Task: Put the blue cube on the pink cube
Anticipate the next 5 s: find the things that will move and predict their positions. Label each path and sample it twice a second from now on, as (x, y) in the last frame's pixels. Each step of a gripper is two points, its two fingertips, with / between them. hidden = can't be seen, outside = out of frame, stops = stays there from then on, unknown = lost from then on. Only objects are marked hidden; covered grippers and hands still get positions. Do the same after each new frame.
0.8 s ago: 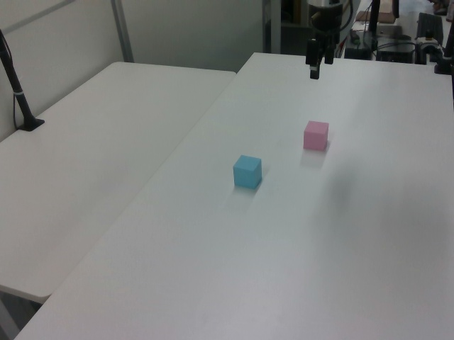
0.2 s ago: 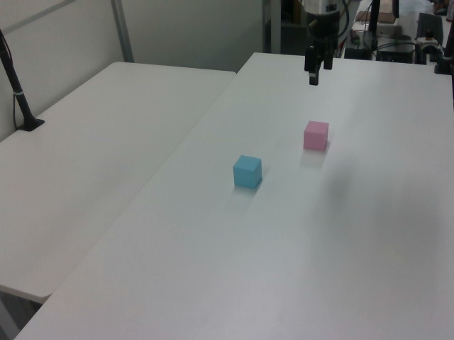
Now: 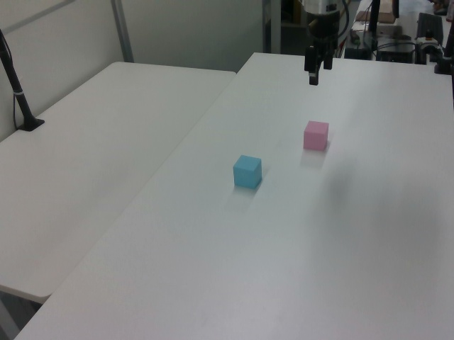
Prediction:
blue cube: (248, 172) (248, 172) (248, 172) (247, 171) (246, 171) (245, 173) (245, 163) (257, 100) (305, 100) (315, 112) (315, 116)
gripper: (327, 70)/(314, 84) (315, 89)/(302, 103) (270, 129)/(258, 145) (255, 161)/(243, 179) (254, 156)/(241, 174) (254, 158)/(242, 176) (251, 165)/(243, 177) (260, 100)/(252, 109) (311, 95)/(307, 104) (322, 106)/(319, 115) (321, 110)/(317, 120)

